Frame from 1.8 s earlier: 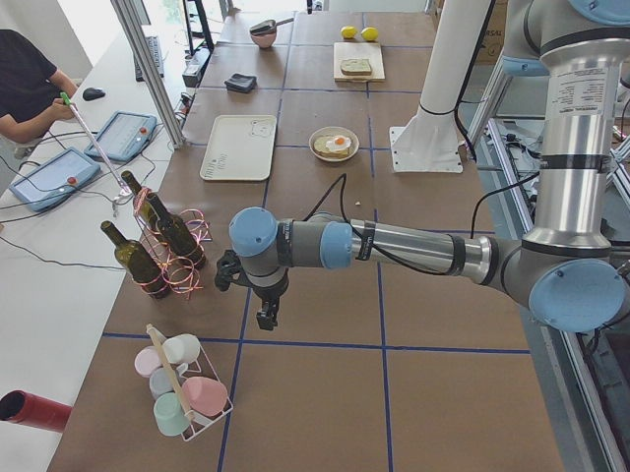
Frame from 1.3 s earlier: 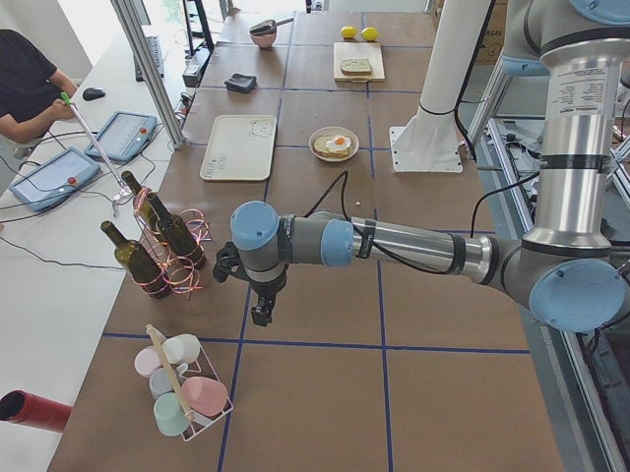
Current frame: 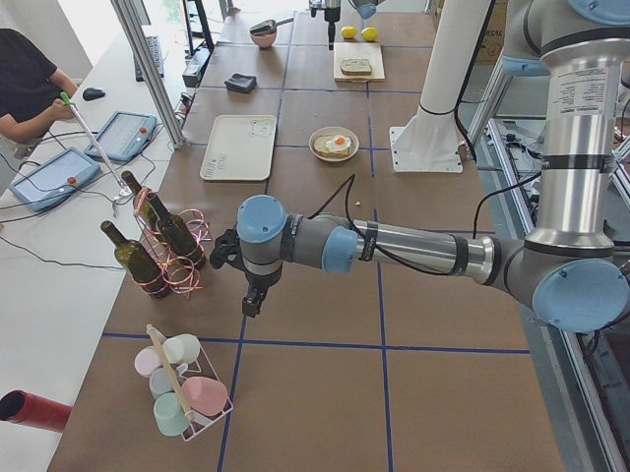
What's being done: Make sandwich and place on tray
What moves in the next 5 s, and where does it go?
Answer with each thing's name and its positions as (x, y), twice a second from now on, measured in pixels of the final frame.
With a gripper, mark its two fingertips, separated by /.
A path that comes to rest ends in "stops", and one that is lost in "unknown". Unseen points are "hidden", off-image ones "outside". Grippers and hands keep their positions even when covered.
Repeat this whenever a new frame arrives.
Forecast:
plain bread slice: (355, 67) (355, 67) (355, 67) (355, 67) (355, 67) (355, 67) (355, 67) (353, 67) (348, 67) (342, 80) (335, 102)
robot's left gripper: (256, 311)/(272, 279) (255, 312)/(272, 281) (255, 312)/(272, 281) (254, 310)/(272, 279) (254, 309)/(271, 279) (254, 310)/(272, 279) (254, 309)/(271, 279) (252, 303)/(271, 273) (251, 295)/(270, 265) (250, 293)/(270, 264) (255, 297)/(274, 267)
robot's right gripper: (337, 55)/(338, 49) (350, 62)/(351, 58) (354, 65)/(356, 61) (358, 64)/(359, 60) (359, 66)/(360, 62) (359, 68)/(360, 65) (359, 68)/(359, 67) (358, 66)/(359, 66) (355, 64)/(355, 64) (333, 83)/(333, 83) (323, 115)/(323, 115)

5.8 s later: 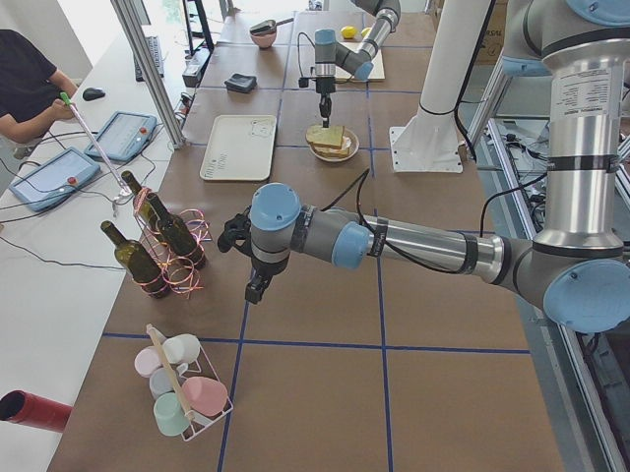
robot's left gripper: (258, 298)/(277, 268) (258, 299)/(277, 269) (258, 300)/(277, 270) (259, 300)/(277, 271) (259, 301)/(277, 271) (259, 301)/(277, 271) (259, 300)/(277, 270) (271, 266)/(285, 238) (301, 205)/(304, 183) (328, 175)/(327, 158) (338, 167)/(337, 157)
robot's right gripper: (332, 132)/(333, 132) (337, 131)/(337, 131) (340, 132)/(340, 131) (340, 132)/(340, 132) (340, 132)/(340, 132) (339, 132)/(339, 132) (338, 133)/(338, 132) (332, 125)/(336, 123) (323, 100)/(329, 98) (320, 87)/(327, 84) (319, 86)/(326, 83)

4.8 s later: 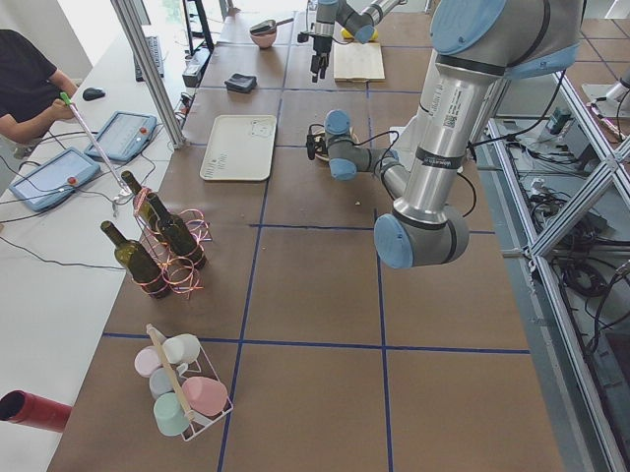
round beige plate: (334, 145) (334, 144) (334, 144) (334, 144) (304, 141) (273, 138) (251, 137) (247, 139) stops
robot's left gripper: (334, 170)/(333, 157) (340, 166)/(339, 158) (338, 163)/(338, 159) (336, 161)/(336, 160) (322, 153)/(322, 152) (284, 147)/(283, 146) (267, 150)/(266, 149) (263, 151)/(263, 150) (262, 152)/(261, 150) (263, 152)/(260, 148) (265, 164)/(263, 159)
robot's right gripper: (319, 86)/(326, 83) (319, 86)/(326, 83) (319, 86)/(326, 82) (319, 85)/(326, 82) (319, 84)/(326, 81) (323, 78)/(330, 75) (325, 76)/(332, 74) (325, 76)/(332, 74) (325, 76)/(332, 73) (325, 75)/(332, 73) (320, 70)/(327, 67)

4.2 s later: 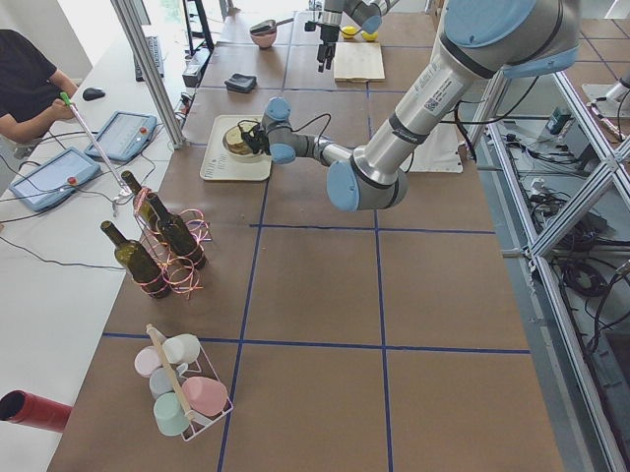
robot's left gripper: (263, 152)/(260, 149) (261, 152)/(258, 147) (267, 175)/(266, 169) (265, 230)/(268, 221) (245, 303)/(252, 291) (269, 327)/(281, 292) (259, 344)/(274, 308) (257, 345)/(273, 310) (271, 350)/(279, 313) (276, 348)/(282, 312) (282, 341)/(287, 305)
robot's right gripper: (325, 76)/(332, 73) (324, 74)/(331, 72) (316, 65)/(323, 60) (316, 41)/(319, 34) (320, 21)/(320, 13) (325, 19)/(324, 13) stops

